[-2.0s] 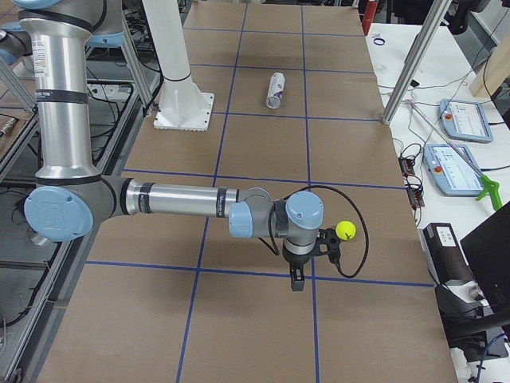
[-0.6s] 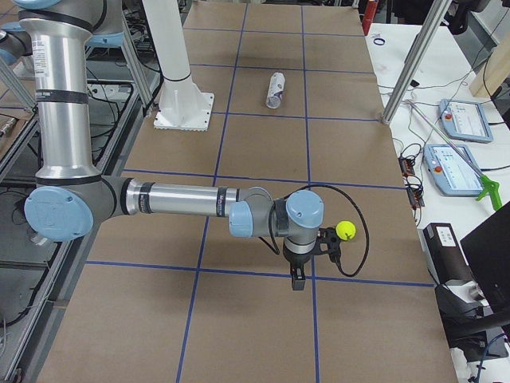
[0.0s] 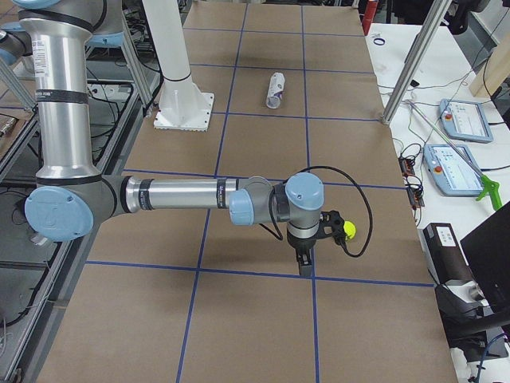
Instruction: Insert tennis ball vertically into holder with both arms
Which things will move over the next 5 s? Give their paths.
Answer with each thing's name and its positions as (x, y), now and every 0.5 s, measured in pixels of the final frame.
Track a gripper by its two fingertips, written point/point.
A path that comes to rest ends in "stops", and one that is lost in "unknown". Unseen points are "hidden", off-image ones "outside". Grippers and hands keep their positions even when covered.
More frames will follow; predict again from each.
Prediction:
robot's left gripper: outside/(288, 0) outside outside outside outside (323, 6)/(313, 12) (328, 24)/(314, 29) (321, 44)/(305, 46) (306, 62)/(289, 62) (295, 73)/(277, 72) (291, 79)/(273, 77)

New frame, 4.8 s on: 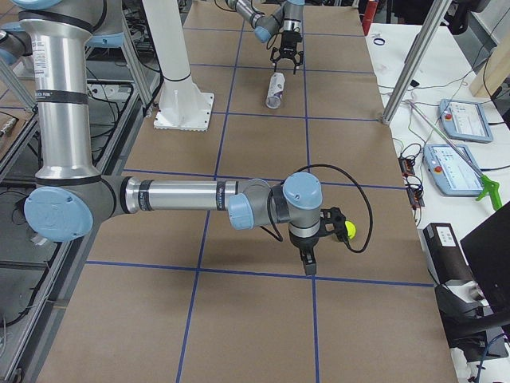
robot's left gripper: (292, 76)/(274, 74) (288, 86)/(271, 85) (284, 94)/(267, 94) (282, 98)/(265, 98) (280, 100)/(263, 100) (278, 103)/(262, 102) (277, 105)/(261, 104) (277, 106)/(261, 105) (278, 106)/(263, 106) (279, 103)/(265, 104) (280, 92)/(265, 94)

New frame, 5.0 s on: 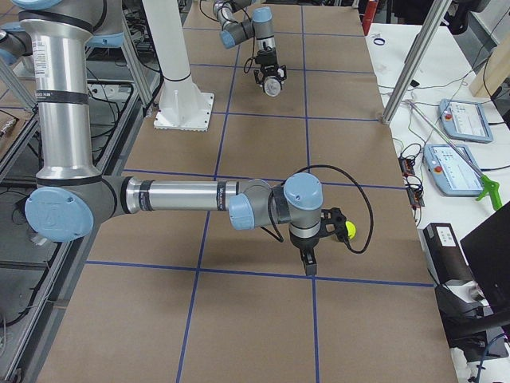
tennis ball can: (273, 83) (271, 78) (276, 76) (284, 79) (288, 87) (286, 90) (283, 94) (280, 97) stops
robot's left gripper: (280, 92)/(265, 94) (279, 81)/(263, 84) (286, 69)/(270, 72) (296, 65)/(280, 67) (299, 76)/(285, 78) (297, 83)/(283, 85) (292, 86)/(278, 88) stops
robot's right gripper: (302, 243)/(309, 271) (303, 243)/(310, 270) (303, 242)/(310, 269) (303, 241)/(311, 268) (303, 241)/(311, 268) (303, 242)/(310, 269) (303, 241)/(311, 268) (303, 240)/(311, 267) (303, 236)/(311, 263) (307, 214)/(311, 241) (307, 189)/(308, 212)

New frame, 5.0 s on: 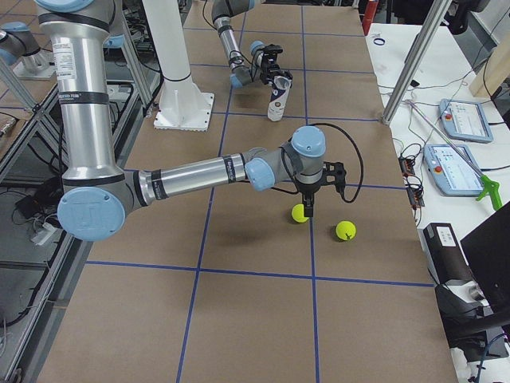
yellow tennis ball: (300, 213) (300, 213) (300, 213) (300, 213) (301, 212) (303, 169) (306, 125) (297, 91) (288, 70) (282, 70) (281, 81)
robot's right gripper: (307, 189)/(308, 213) (306, 184)/(305, 204) (306, 201)/(306, 221) (302, 204)/(303, 224) (301, 207)/(302, 221) (303, 185)/(304, 199) (308, 126)/(306, 139) (300, 82)/(296, 94) (288, 66)/(283, 77) (284, 67)/(280, 78) (285, 65)/(279, 80)

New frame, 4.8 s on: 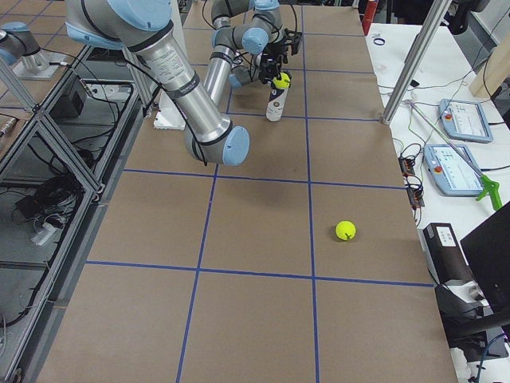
robot's right gripper: (285, 65)/(279, 80) (284, 65)/(279, 80) (284, 66)/(279, 81) (287, 66)/(282, 82) (299, 83)/(298, 99) (322, 116)/(327, 133) (341, 156)/(348, 175) (347, 191)/(355, 211) (346, 214)/(354, 234) (346, 214)/(353, 234) (346, 219)/(352, 240)

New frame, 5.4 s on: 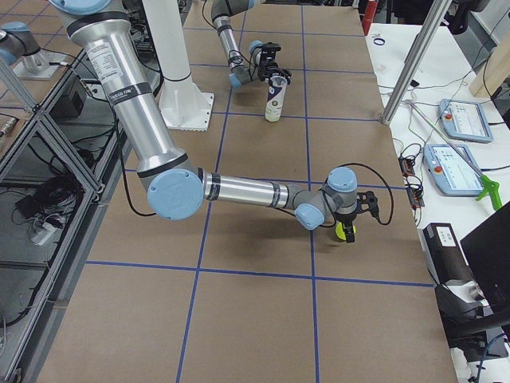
yellow tennis ball: (345, 231) (345, 231) (347, 209) (350, 184) (336, 147) (320, 107) (306, 78) (293, 68) (286, 66) (284, 68) (281, 71)
robot's right gripper: (344, 219)/(349, 240) (342, 220)/(346, 239) (344, 216)/(347, 231) (347, 179)/(350, 194) (336, 133)/(336, 147) (321, 94)/(318, 108) (305, 69)/(300, 82) (293, 61)/(288, 73) (284, 61)/(279, 72) (282, 61)/(277, 72) (282, 65)/(277, 76)

